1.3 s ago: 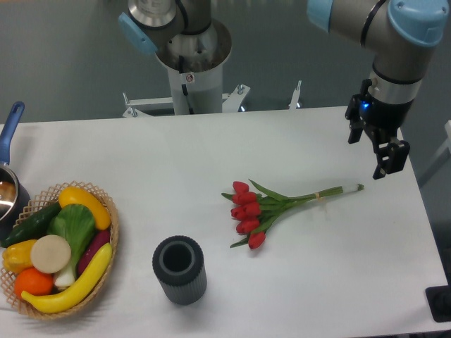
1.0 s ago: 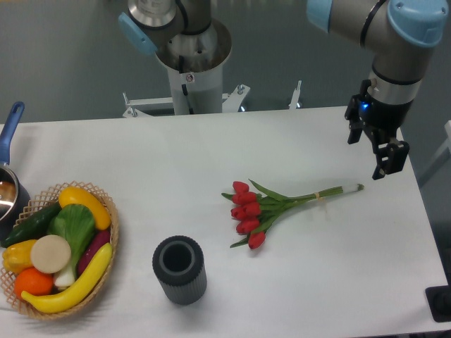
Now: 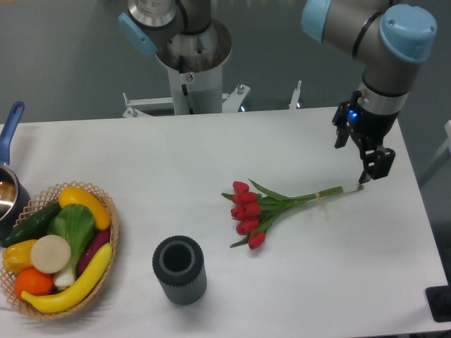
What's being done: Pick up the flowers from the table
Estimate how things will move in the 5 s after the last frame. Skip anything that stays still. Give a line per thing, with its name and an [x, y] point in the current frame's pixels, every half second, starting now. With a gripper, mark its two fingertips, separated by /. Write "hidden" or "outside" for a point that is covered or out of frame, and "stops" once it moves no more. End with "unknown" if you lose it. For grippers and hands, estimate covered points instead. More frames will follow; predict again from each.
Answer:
red tulip bouquet: [275, 208] [275, 208] [275, 208] [275, 208] [275, 208] [275, 208] [275, 208] [275, 209] [276, 213] [279, 218] [274, 214]
gripper: [362, 179]/[340, 147] [352, 185]/[329, 153] [339, 198]/[316, 168] [320, 205]/[299, 175] [307, 209]/[288, 179] [304, 212]/[286, 182] [303, 213]/[288, 192] [298, 209]/[290, 197] [297, 205]/[293, 200] [305, 208]/[300, 204] [306, 210]/[300, 206]

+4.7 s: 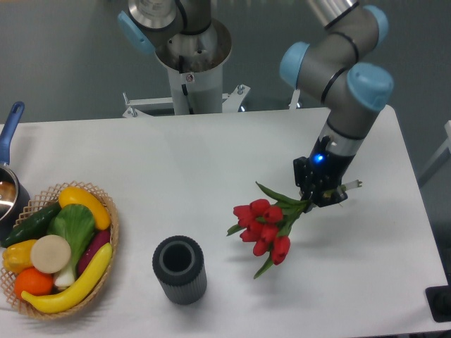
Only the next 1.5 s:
red tulip bouquet: [280, 220] [271, 211] [265, 197] [262, 180]
gripper: [307, 211]/[302, 206] [299, 212]/[292, 208] [286, 200]/[278, 195] [276, 193]/[267, 187]

